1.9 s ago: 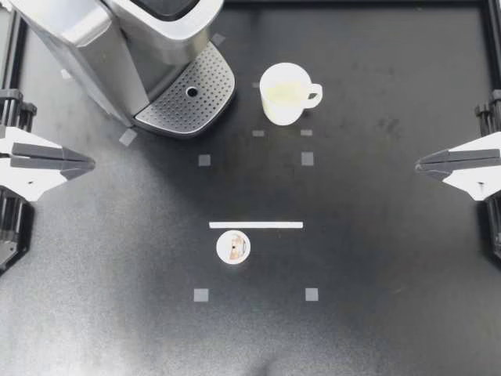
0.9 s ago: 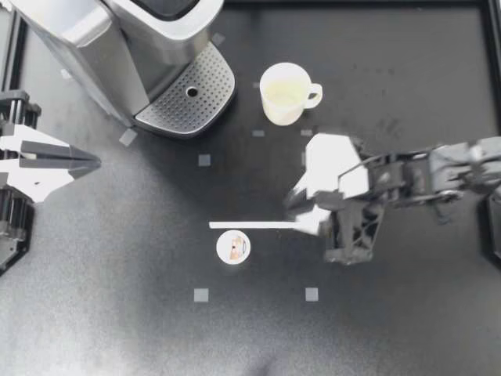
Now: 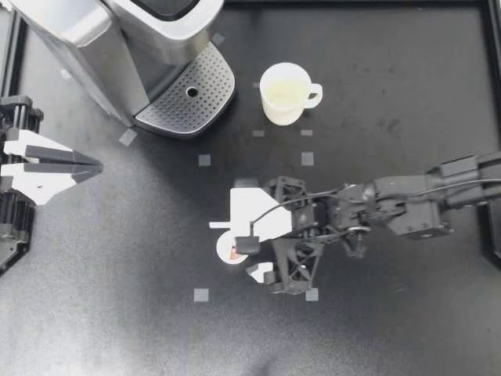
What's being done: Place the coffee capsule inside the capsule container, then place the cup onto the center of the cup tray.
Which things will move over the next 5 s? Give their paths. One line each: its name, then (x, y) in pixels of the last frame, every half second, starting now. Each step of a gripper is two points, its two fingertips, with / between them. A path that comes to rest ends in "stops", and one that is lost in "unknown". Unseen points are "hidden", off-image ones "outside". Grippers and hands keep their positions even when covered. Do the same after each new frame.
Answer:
white coffee capsule: (233, 247) (233, 247) (233, 247) (244, 240) (270, 236) (288, 232) (288, 232) (286, 232) (283, 231) (278, 223) (264, 189)
silver coffee machine lid: (166, 11) (166, 11) (166, 11) (166, 11) (166, 11) (166, 11) (166, 11) (163, 9) (159, 6) (153, 3) (142, 2)
robot's left gripper: (99, 165)/(99, 172) (99, 165)/(99, 172) (98, 164)/(98, 171) (135, 153)/(135, 160) (187, 97)/(188, 103) (195, 68)/(196, 73) (188, 45)/(190, 50) (178, 32)/(180, 37) outside outside outside
robot's right gripper: (250, 277)/(250, 218) (236, 279)/(236, 221) (230, 266)/(230, 225) (236, 257)/(237, 222) (269, 253)/(271, 217) (288, 248)/(290, 212) (288, 247)/(289, 211) (286, 247)/(288, 211) (283, 246)/(285, 210) (279, 245)/(281, 209) (270, 242)/(272, 206)

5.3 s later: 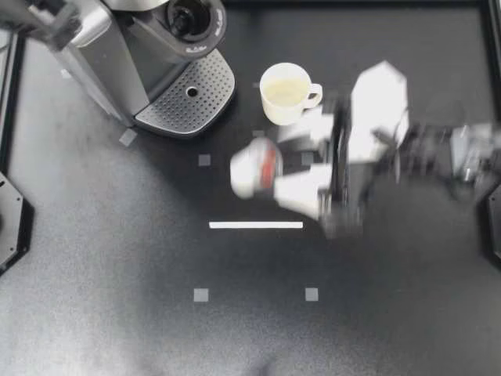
white coffee capsule: (256, 168) (236, 20) (223, 19) (210, 17) (196, 16) (194, 16) (191, 16) hidden hidden hidden hidden
silver coffee machine lid: (136, 2) (136, 2) (136, 2) (136, 2) (136, 2) (136, 2) (136, 2) (144, 2) (156, 4) (160, 5) (164, 9)
robot's left gripper: outside outside outside outside outside outside outside outside outside outside (173, 19)/(177, 23)
robot's right gripper: (260, 191)/(264, 152) (242, 39)/outside (216, 20)/outside (203, 25)/outside (191, 33)/outside (181, 40)/outside (212, 54)/outside (278, 81)/(292, 30) (311, 73)/(321, 32) (321, 83)/(329, 41) (325, 88)/(333, 47)

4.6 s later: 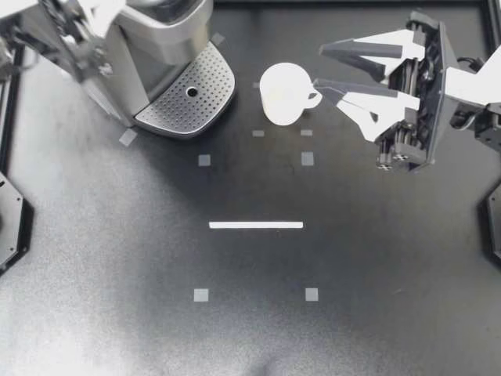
cream cup with handle: (287, 93) (287, 93) (287, 93) (287, 93) (287, 93) (287, 93) (287, 93) (286, 93) (260, 90) (232, 86) (216, 80)
robot's left gripper: outside (177, 18)/(181, 23) outside (143, 47)/(147, 53) (117, 42)/(121, 49) (94, 33)/(98, 39) stops
robot's right gripper: (322, 84)/(330, 43) (325, 88)/(333, 47) (327, 76)/(337, 37) (341, 75)/(344, 40) (330, 102)/(331, 62) (320, 98)/(323, 58) (313, 110)/(314, 74) (313, 97)/(314, 90) (295, 103)/(295, 98) (257, 88)/(258, 82) (242, 84)/(242, 79)

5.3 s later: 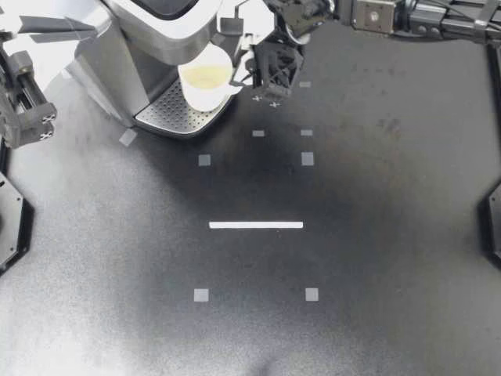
robot's left gripper: (88, 33)/(92, 39) (82, 33)/(86, 40) (82, 34)/(86, 40) (78, 34)/(82, 40) (77, 19)/(82, 25) outside outside outside outside outside outside
robot's right gripper: (234, 79)/(235, 73) (230, 77)/(230, 72) (231, 90)/(232, 66) (230, 97)/(231, 60) (254, 104)/(256, 65) (274, 110)/(277, 78) (282, 131)/(284, 108) (283, 140)/(284, 117) stops

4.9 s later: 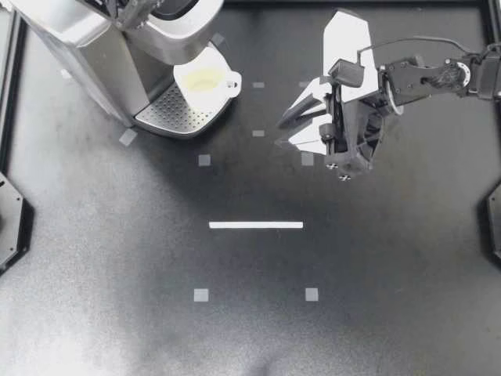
robot's left gripper: outside outside outside outside outside outside outside outside (155, 76)/(156, 83) (153, 86)/(154, 93) (167, 105)/(168, 111)
robot's right gripper: (281, 142)/(283, 120) (282, 144)/(284, 121) (281, 142)/(284, 120) (282, 143)/(284, 120) (282, 143)/(284, 121) (283, 144)/(285, 122) (284, 145)/(286, 123) (286, 144)/(289, 122) (297, 159)/(303, 134) (314, 144)/(322, 116) (313, 146)/(321, 117)

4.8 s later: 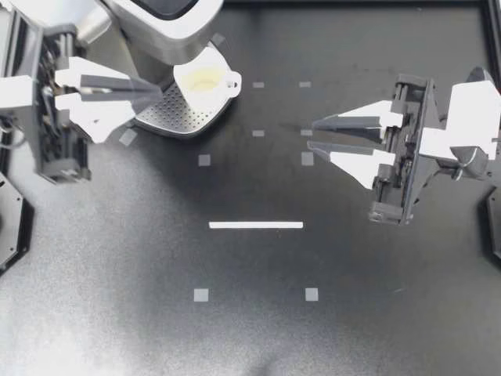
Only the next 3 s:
robot's left gripper: (156, 92)/(157, 99) (168, 112)/(168, 119) (188, 124)/(188, 130) (186, 122)/(186, 129) (180, 121)/(180, 128) (168, 119)/(167, 126) (170, 120)/(169, 127)
robot's right gripper: (313, 146)/(321, 117) (316, 142)/(324, 113) (333, 134)/(341, 105) (328, 136)/(336, 108) (325, 138)/(333, 109) stops

